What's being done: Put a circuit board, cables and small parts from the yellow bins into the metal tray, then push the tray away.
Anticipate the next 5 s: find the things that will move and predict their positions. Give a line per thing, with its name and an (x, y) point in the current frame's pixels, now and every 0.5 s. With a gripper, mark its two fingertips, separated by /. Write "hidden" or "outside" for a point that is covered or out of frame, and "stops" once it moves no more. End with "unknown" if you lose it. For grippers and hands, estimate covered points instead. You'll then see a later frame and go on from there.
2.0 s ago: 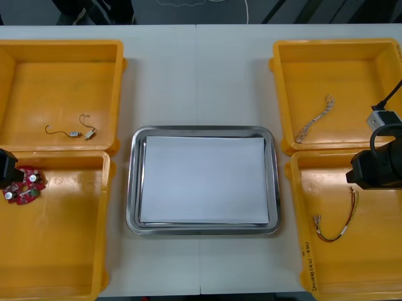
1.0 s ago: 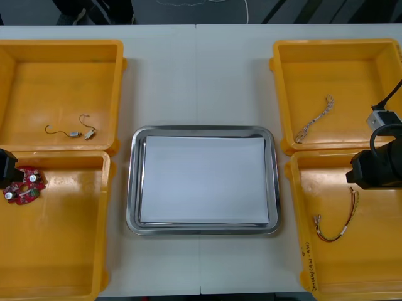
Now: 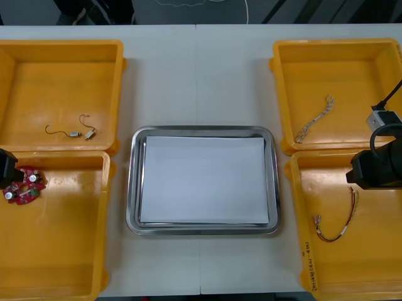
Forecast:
robot's left gripper: (24, 177)/outside (24, 177)/outside (24, 177)/outside (24, 177)/outside (24, 177)/outside (22, 181)/outside (23, 176)/outside (28, 176)/(5, 180) (16, 183)/outside (21, 185)/(0, 185) (24, 191)/(4, 190)
robot's right gripper: (345, 180)/(368, 180) (345, 180)/(368, 180) (345, 180)/(368, 180) (345, 180)/(368, 180) (346, 183)/(369, 183) (347, 194)/(370, 196) (348, 207)/(372, 218) (347, 214)/(369, 227) (351, 212)/(371, 226) (344, 220)/(362, 235) (331, 221)/(349, 235)

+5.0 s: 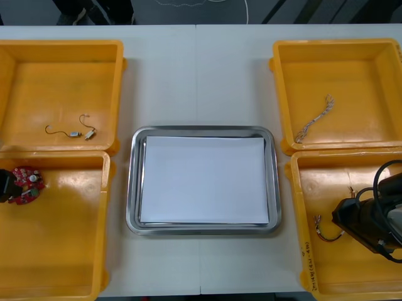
red round circuit board: (24, 185) (24, 185) (24, 187) (24, 191) (22, 212) (23, 214) stops
red, black and yellow cable: (338, 218) (338, 218) (335, 216) (335, 216) (335, 214) (327, 203) (318, 186) (311, 175) stops
robot's left gripper: (24, 191)/(4, 190) (26, 194)/(7, 194) (20, 195)/(14, 195) (19, 199)/(13, 199) (15, 219)/(9, 219) (17, 222)/(10, 221) (25, 223)/(5, 222) (12, 216)/outside (30, 211)/(6, 221) (43, 211)/(21, 220) (42, 217)/(20, 223)
robot's right gripper: (331, 221)/(349, 235) (326, 222)/(344, 235) (333, 228)/(334, 228) (333, 228)/(333, 228) (340, 224)/(340, 224) (333, 210)/(334, 210) (323, 193)/(324, 193) (316, 178)/(317, 178) stops

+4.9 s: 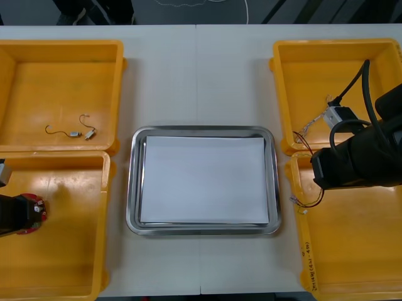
red round circuit board: (26, 213) (26, 213) (25, 213) (23, 213) (20, 212) (18, 212) (8, 204) (20, 188) (51, 175) (83, 167) (115, 159)
robot's left gripper: (42, 217)/(20, 222) (46, 214)/(25, 220) (48, 216)/(27, 222) (50, 218)/(29, 224) (41, 221)/(39, 222) (37, 223)/(34, 223) (13, 222)/(9, 222) (29, 195)/(26, 195) (74, 177)/(71, 178) (100, 164)/(97, 165) (129, 173)/(126, 173)

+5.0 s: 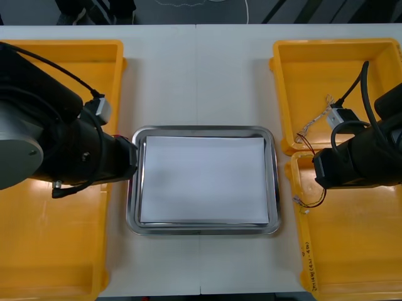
red round circuit board: (115, 159) hidden hidden hidden hidden hidden hidden hidden hidden (163, 199) (163, 199)
red, black and yellow cable: (312, 175) (312, 175) (312, 176) (313, 176) (313, 177) (313, 177) (313, 177) (312, 178) (312, 179) (310, 181) (278, 181)
robot's left gripper: (129, 173)/(126, 173) (152, 183)/(149, 183) (170, 198)/(167, 198) (170, 209)/(167, 208) (170, 209)/(168, 209) (171, 214)/(168, 213) (173, 214)/(170, 213) (182, 214)/(162, 211) (189, 195)/(167, 192) (173, 154)/(150, 155) (131, 130)/(108, 135)
robot's right gripper: (318, 181)/(318, 181) (319, 181)/(319, 181) (319, 181)/(320, 181) (319, 182)/(320, 182) (319, 183)/(320, 183) (319, 183)/(320, 183) (319, 183)/(320, 183) (319, 183)/(320, 183) (319, 183)/(320, 183) (317, 185)/(317, 185) (284, 182)/(285, 182)

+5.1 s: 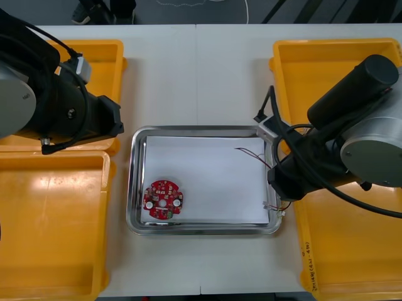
red, black and yellow cable: (270, 181) (249, 190) (229, 187) (226, 192) (223, 195) stops
robot's left gripper: (124, 130)/(102, 135) (88, 121)/(66, 127) (63, 124)/(41, 126) (60, 118)/(38, 122) (61, 115)/(41, 119) (70, 121)/(50, 124) (82, 128)/(64, 131) (85, 132)/(67, 135) (84, 132)/(75, 133) (80, 132)/(77, 133) (76, 131)/(72, 132)
robot's right gripper: (278, 182)/(278, 181) (259, 188)/(260, 187) (237, 181)/(237, 180) (233, 186)/(233, 185) (226, 193)/(226, 192) (225, 198)/(225, 197) (227, 206)/(223, 186) (232, 201)/(229, 180) (260, 164)/(261, 142) (285, 121)/(293, 101) (314, 103)/(330, 90)

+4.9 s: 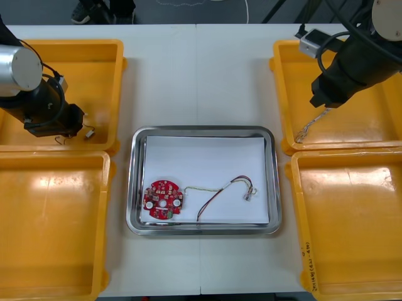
small silver part with wire: (67, 135) (50, 122) (61, 116) (87, 114) (130, 127) (150, 145) (153, 150) (156, 154) (159, 158) stops
robot's left gripper: (77, 133)/(74, 134) (63, 116)/(58, 116) (62, 104)/(57, 105) (101, 111)/(96, 112) (140, 125)/(135, 126) (155, 144)/(151, 145) (165, 148)/(161, 148) (165, 155)/(161, 154) (166, 156)/(162, 156) (171, 157)/(157, 156) (171, 159)/(151, 157)
robot's right gripper: (311, 105)/(326, 91) (329, 100)/(349, 96) (331, 97)/(353, 101) (322, 102)/(340, 113) (314, 105)/(329, 118) (311, 110)/(325, 123) (305, 113)/(317, 127) (302, 112)/(314, 125) (307, 119)/(307, 119) (306, 120)/(307, 121) (308, 117)/(309, 117)

